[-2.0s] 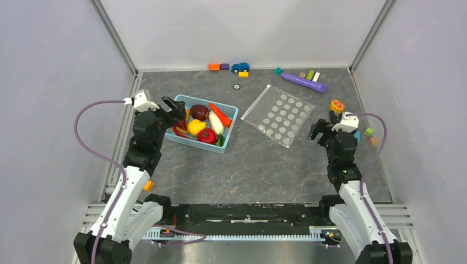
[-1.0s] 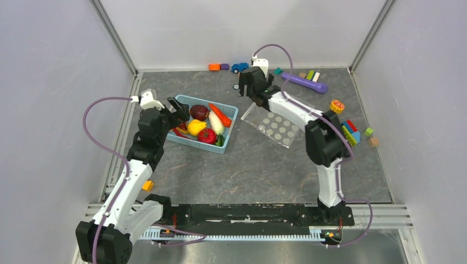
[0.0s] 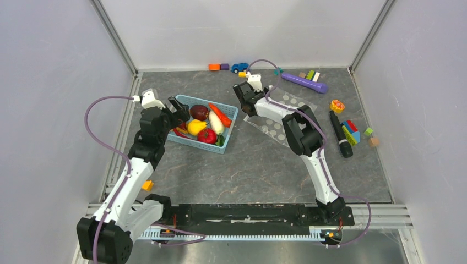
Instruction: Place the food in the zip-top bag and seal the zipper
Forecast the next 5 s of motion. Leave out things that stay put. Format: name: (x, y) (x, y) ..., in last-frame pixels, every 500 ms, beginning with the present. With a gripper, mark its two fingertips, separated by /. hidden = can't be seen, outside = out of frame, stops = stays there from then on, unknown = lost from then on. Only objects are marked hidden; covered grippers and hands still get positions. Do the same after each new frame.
clear dotted zip-top bag: (280, 116) (277, 117) (274, 119) (268, 122) (263, 129) (263, 125) (263, 123) (264, 123) (269, 131) (287, 129) (309, 137)
robot's left gripper: (169, 114)/(187, 106) (169, 114)/(187, 106) (179, 115)/(196, 109) (224, 114)/(240, 116) (239, 115)/(257, 117) (250, 114)/(250, 114) (250, 111)/(250, 111) (263, 109)/(263, 109) (260, 121)/(260, 121) (253, 106)/(271, 119) (230, 109)/(251, 116)
robot's right gripper: (257, 103)/(270, 102) (266, 106)/(266, 106) (269, 109)/(269, 109) (261, 120)/(261, 120) (262, 125)/(262, 125) (272, 114)/(272, 114) (298, 111)/(299, 111) (270, 117)/(286, 111) (278, 113)/(278, 113) (300, 109)/(300, 109) (304, 122)/(304, 122)

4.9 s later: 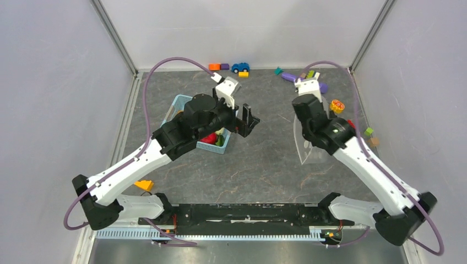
clear dotted zip-top bag: (312, 136) (299, 141) (296, 139) (296, 139) (296, 139) (296, 139) (296, 140) (292, 141) (290, 141) (285, 140) (274, 135)
red toy tomato: (207, 136) (207, 136) (207, 136) (208, 136) (209, 136) (209, 135) (212, 129) (235, 121) (257, 131) (267, 138) (265, 139)
robot's left gripper: (240, 107)/(259, 119) (200, 123)/(220, 121) (198, 135)/(215, 132) (202, 134)/(211, 132) (204, 133)/(208, 132) (206, 132)/(206, 132) (208, 125)/(208, 125) (234, 119)/(234, 119) (262, 131)/(262, 131) stops
robot's right gripper: (314, 114)/(314, 114) (289, 125)/(289, 125) (288, 125)/(288, 125) (289, 124)/(289, 124) (289, 124)/(289, 124) (289, 125)/(289, 125) (289, 125)/(289, 125) (282, 125)/(282, 125) (276, 124)/(276, 124) (276, 127)/(276, 127) (269, 121)/(269, 121)

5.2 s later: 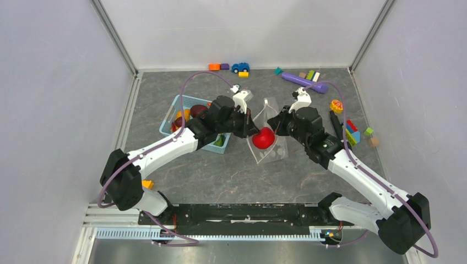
clear dotted zip-top bag: (268, 133) (264, 127) (266, 123) (268, 127) (266, 141) (261, 140) (268, 133) (288, 128) (308, 125) (301, 128) (296, 132)
red toy tomato: (263, 138) (262, 131) (264, 133) (267, 142) (267, 158) (259, 160) (265, 149) (289, 141) (315, 136) (312, 137) (310, 137)
robot's left gripper: (260, 131)/(260, 131) (259, 124)/(259, 124) (259, 125)/(259, 125) (252, 124)/(270, 130) (266, 128)/(282, 138) (260, 122)/(276, 133) (272, 124)/(282, 131) (276, 121)/(284, 126) (218, 100)/(237, 100) (186, 117)/(206, 116) (185, 124)/(204, 125)
robot's right gripper: (268, 120)/(268, 120) (267, 119)/(267, 119) (268, 114)/(268, 114) (279, 116)/(279, 116) (290, 119)/(290, 119) (283, 117)/(283, 117) (275, 115)/(275, 115) (297, 108)/(297, 108) (327, 108)/(327, 108) (300, 112)/(300, 112) (289, 117)/(290, 117)

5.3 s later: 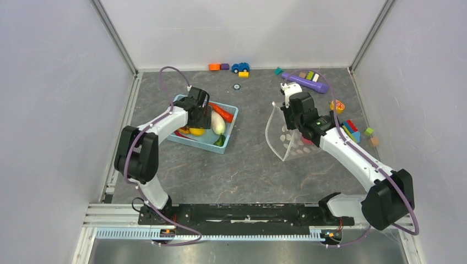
clear dotted zip-top bag: (293, 133) (293, 134) (293, 135) (293, 135) (295, 134) (297, 133) (295, 132) (289, 131) (282, 130) (278, 127) (270, 124)
red toy tomato: (309, 136) (309, 137) hidden hidden hidden hidden hidden hidden (286, 136) (287, 136) (281, 136)
yellow toy pear: (197, 128) (201, 128) (203, 130) (204, 132) (205, 127) (206, 121) (215, 118) (237, 119) (258, 121) (267, 118) (266, 125)
robot's left gripper: (187, 126)/(205, 127) (195, 128)/(208, 129) (198, 130)/(212, 129) (197, 133)/(211, 132) (196, 131)/(210, 130) (195, 130)/(209, 127) (212, 122)/(224, 122) (248, 120)/(258, 125) (261, 121)/(270, 128) (260, 118)/(271, 124) (256, 127)/(268, 132)
robot's right gripper: (289, 118)/(290, 118) (290, 119)/(290, 119) (293, 120)/(293, 120) (293, 121)/(293, 120) (293, 118)/(293, 118) (292, 116)/(293, 116) (287, 115)/(287, 115) (277, 116)/(277, 116) (270, 114)/(270, 114) (270, 112)/(270, 112) (269, 109)/(269, 109)

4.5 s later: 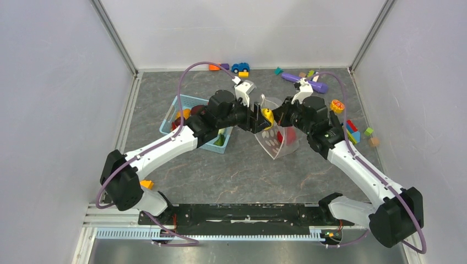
clear dotted zip-top bag: (278, 127) (270, 124) (269, 123) (270, 123) (272, 124) (273, 125) (274, 125) (274, 126) (273, 127) (272, 127) (269, 128)
red toy tomato: (287, 136) (280, 136) (281, 139) (279, 136) stops
yellow toy pear: (267, 118) (266, 125) (270, 137) (271, 138) (273, 139) (274, 139) (275, 139) (275, 139) stops
white toy radish with green leaves: (218, 126) (218, 126) (218, 126) (218, 126) (218, 126) (218, 126) (218, 126) (216, 128) (212, 130) (208, 133) (206, 131)
robot's left gripper: (260, 118)/(271, 124) (256, 127)/(268, 132) (257, 126)/(272, 133) (256, 120)/(271, 129) (222, 108)/(241, 111) (198, 116)/(216, 112) (205, 123)/(220, 116) (208, 125)/(221, 119) (211, 125)/(220, 121) (205, 129)/(214, 124) (202, 127)/(212, 123)
robot's right gripper: (270, 112)/(270, 112) (269, 109)/(269, 109) (269, 108)/(269, 108) (272, 109)/(272, 109) (279, 110)/(279, 110) (283, 112)/(283, 112) (287, 112)/(287, 112) (289, 114)/(289, 114) (290, 115)/(290, 115) (286, 117)/(286, 117) (280, 118)/(280, 118)

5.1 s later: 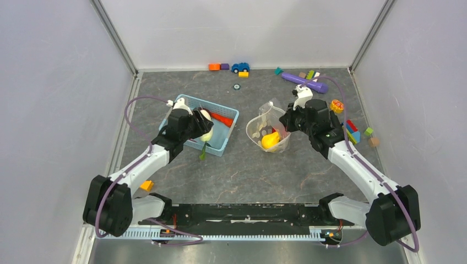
white toy radish with green leaves: (206, 131) (209, 125) (228, 125) (246, 118) (262, 111) (263, 112) (263, 115) (263, 118) (263, 120) stops
robot's left gripper: (202, 127)/(212, 123) (207, 121)/(216, 119) (229, 119)/(236, 121) (256, 118)/(261, 122) (266, 104)/(271, 109) (271, 97)/(276, 102) (269, 105)/(275, 109) (263, 113)/(270, 117) (259, 120)/(268, 124) (260, 124)/(269, 128) (256, 122)/(272, 128)
robot's right gripper: (280, 118)/(280, 118) (278, 119)/(278, 119) (276, 120)/(276, 120) (277, 118)/(277, 118) (274, 114)/(274, 114) (271, 112)/(271, 112) (269, 110)/(269, 110) stops

